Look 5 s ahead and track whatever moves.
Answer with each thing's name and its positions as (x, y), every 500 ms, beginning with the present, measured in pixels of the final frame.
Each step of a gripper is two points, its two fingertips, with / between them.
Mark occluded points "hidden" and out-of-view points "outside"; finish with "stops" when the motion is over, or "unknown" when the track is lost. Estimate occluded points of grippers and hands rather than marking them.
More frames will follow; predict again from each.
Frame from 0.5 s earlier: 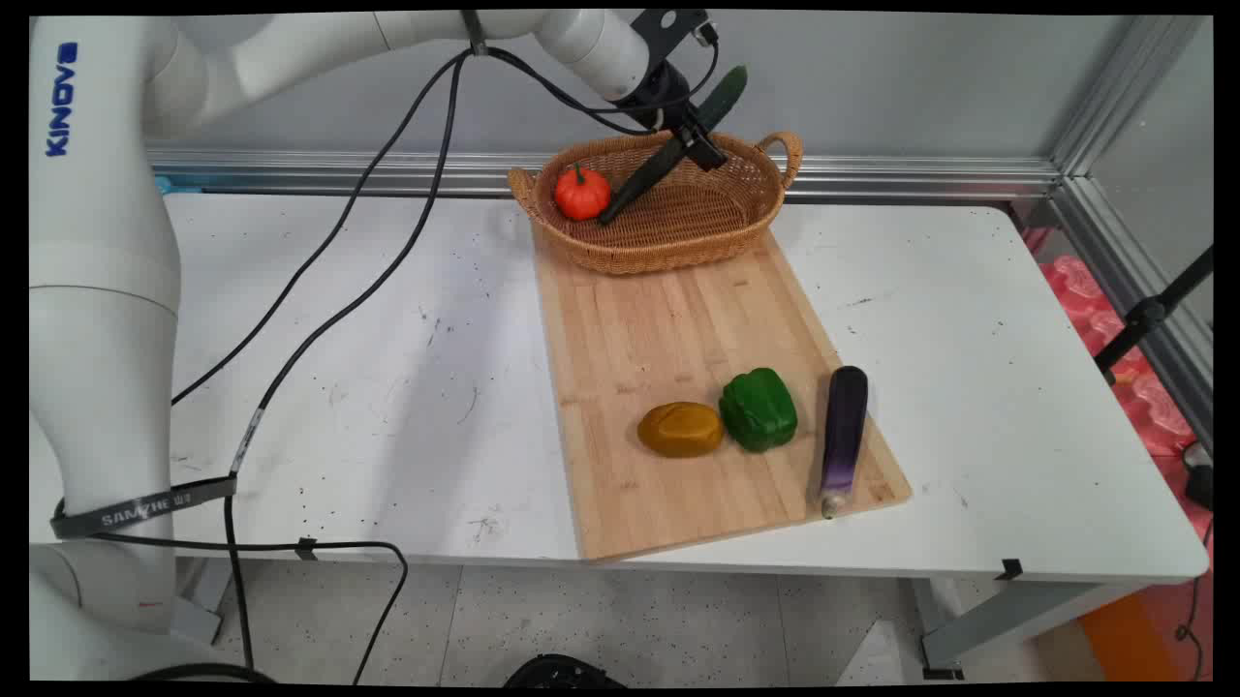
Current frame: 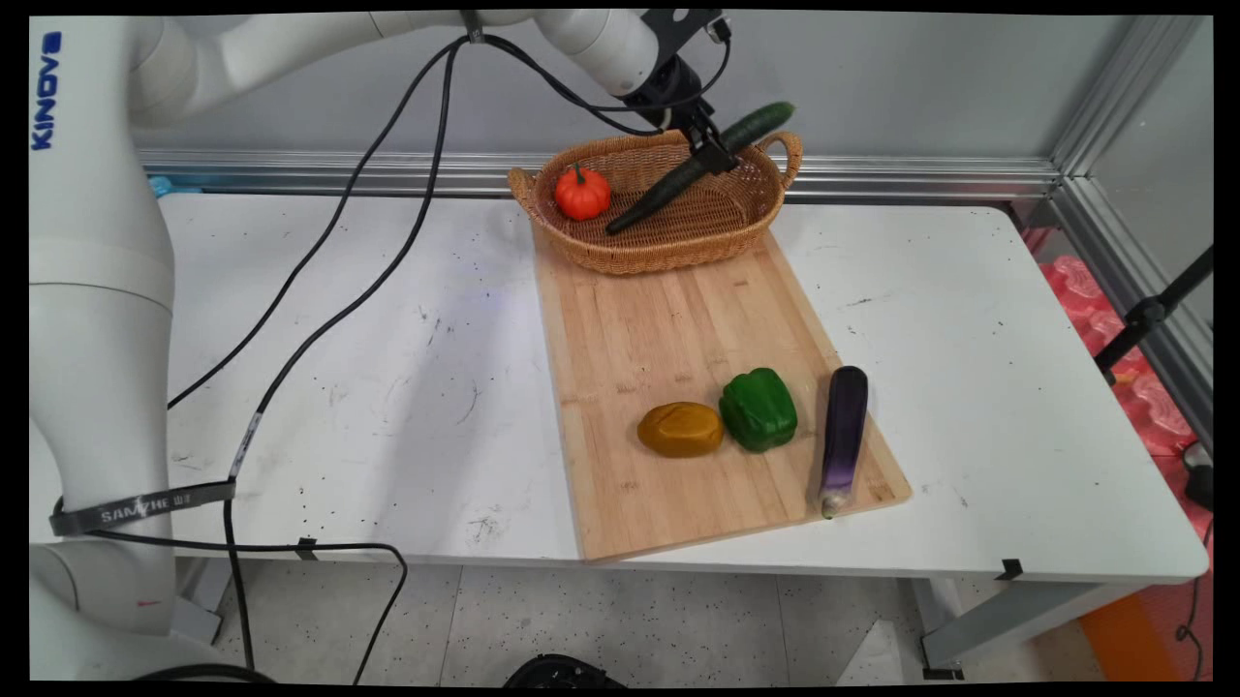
yellow-brown potato: (680, 428) (680, 428) (680, 428) (680, 428) (680, 428) (680, 428) (680, 428) (680, 428) (682, 428) (698, 365) (712, 291)
black robot gripper: (723, 170)/(707, 145) (718, 211)/(704, 171) (713, 252)/(701, 196) (700, 302)/(693, 233) (672, 374)/(674, 294) (661, 429)/(665, 344) (657, 459)/(665, 374) (668, 466)/(672, 386) (665, 457)/(666, 399) (683, 390)/(681, 336) (702, 314)/(696, 266)

